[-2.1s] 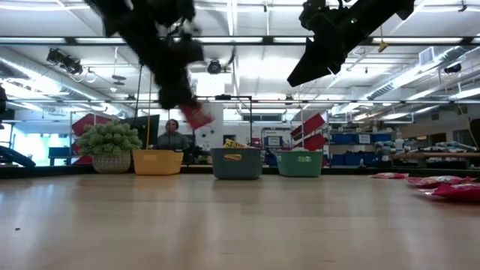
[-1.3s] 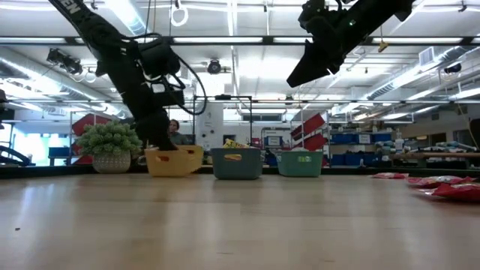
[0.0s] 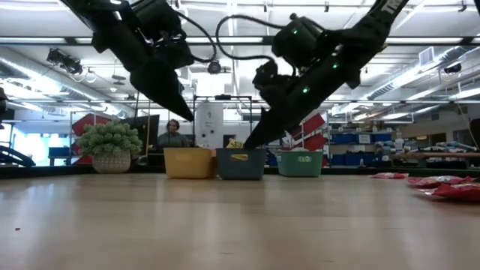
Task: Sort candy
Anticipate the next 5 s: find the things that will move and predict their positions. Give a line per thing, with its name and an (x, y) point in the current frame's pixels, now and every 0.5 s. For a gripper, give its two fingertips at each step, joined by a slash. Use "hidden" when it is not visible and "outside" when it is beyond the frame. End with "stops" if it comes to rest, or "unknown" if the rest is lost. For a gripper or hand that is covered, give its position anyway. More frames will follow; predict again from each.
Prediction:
red Skittles packet: (390, 175) (390, 175) (390, 175) (390, 175) (390, 175) (390, 175) (390, 175) (390, 175) (391, 175) (383, 172) (340, 138)
robot's left gripper: (191, 120)/(191, 120) (174, 148)/(174, 148) (185, 147)/(185, 147) (201, 135)/(201, 135) (184, 159)/(184, 159) (188, 153)/(188, 153) (189, 153)/(189, 153) (200, 126)/(200, 126) (197, 117)/(197, 117) (199, 113)/(199, 113) (211, 89)/(211, 88)
robot's right gripper: (245, 147)/(245, 147) (243, 160)/(243, 160) (253, 159)/(253, 159) (244, 129)/(244, 129) (246, 118)/(246, 118) (260, 144)/(260, 144) (245, 154)/(245, 154) (302, 136)/(302, 136) (366, 174)/(370, 170) (375, 179)/(376, 178) (328, 127)/(328, 127)

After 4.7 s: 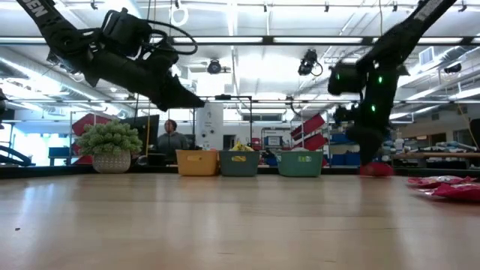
red Skittles packet: (377, 170) (315, 117) (276, 83) (273, 77) (256, 78) hidden hidden hidden hidden hidden hidden
robot's left gripper: (204, 104)/(204, 104) (218, 74)/(217, 70) (249, 71)/(249, 62) (258, 74)/(256, 66) (251, 68)/(251, 68) (196, 107)/(196, 107) (191, 139)/(192, 140) (194, 126)/(195, 126) (130, 109)/(130, 109) outside outside
robot's right gripper: (365, 167)/(365, 167) (303, 94)/(303, 94) (282, 61)/(282, 61) (281, 55)/(281, 55) (282, 55)/(282, 56) (294, 59)/(297, 63) (294, 62)/(297, 66) (295, 65)/(298, 69) (298, 75)/(300, 79) (298, 70)/(300, 75) (298, 66)/(299, 71)

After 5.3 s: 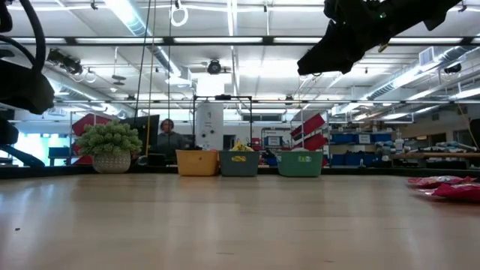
red Skittles packet: hidden (27, 176) (143, 138) (201, 129) (206, 147) hidden hidden hidden hidden hidden hidden
robot's left gripper: outside outside (140, 123)/(140, 123) (189, 124)/(189, 124) (194, 148)/(195, 148) (194, 135)/(198, 133) (208, 141)/(208, 141) (202, 159)/(202, 159) (184, 107)/(184, 107) (60, 100)/(60, 100) outside

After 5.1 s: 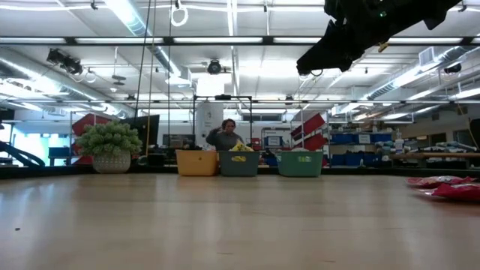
red Skittles packet: hidden hidden hidden hidden (6, 188) (4, 182) (67, 150) (173, 125) (196, 137) hidden hidden
robot's left gripper: outside outside outside outside outside outside (17, 156)/(16, 156) (182, 130)/(182, 130) (194, 144)/(194, 144) (198, 142)/(200, 142) (214, 142)/(214, 142)

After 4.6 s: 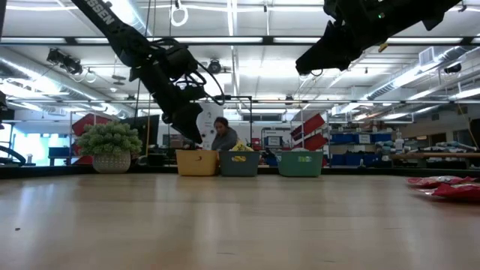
red Skittles packet: (440, 181) (440, 181) (440, 181) (440, 181) (431, 176) (382, 148) (317, 126) (227, 112) (206, 125) (202, 143) (199, 154)
robot's left gripper: (197, 141)/(200, 142) (211, 153)/(211, 153) (200, 152)/(200, 152) (216, 91)/(216, 91) (207, 74)/(207, 74) (206, 77)/(206, 77) (208, 64)/(208, 64) (187, 73)/(187, 73) (171, 63)/(171, 63) (171, 68)/(171, 68) (171, 67)/(171, 67)
robot's right gripper: (297, 64)/(297, 68) (297, 65)/(297, 68) (298, 68)/(298, 69) (371, 120)/(368, 124) (436, 179)/(429, 178) (422, 180)/(421, 180) (297, 106)/(297, 106) (215, 102)/(215, 102) (194, 137)/(194, 137) (193, 148)/(200, 147) (201, 135)/(201, 135)

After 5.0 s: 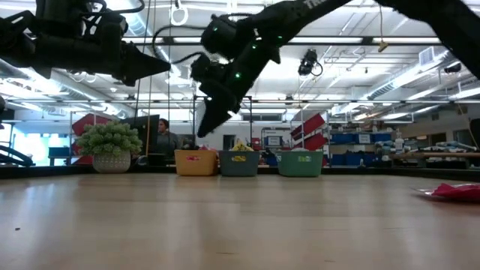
red Skittles packet: (459, 192) (459, 192) (459, 192) (462, 192) (465, 194) (466, 197) (465, 198) (458, 194) (458, 194) (449, 192) (443, 192)
robot's left gripper: (171, 67)/(171, 67) (171, 66)/(171, 66) (171, 65)/(171, 65) (171, 67)/(171, 67) (170, 70)/(170, 70) (170, 70)/(170, 70) (169, 77)/(169, 77) (169, 78)/(169, 78) (169, 80)/(169, 80) stops
robot's right gripper: (201, 135)/(201, 135) (250, 129)/(250, 129) (371, 147)/(370, 147) outside outside (438, 152)/(425, 157) (441, 205)/(424, 205) (383, 169)/(383, 170) (454, 168)/(417, 172) (445, 201)/(431, 200) (356, 153)/(355, 153)

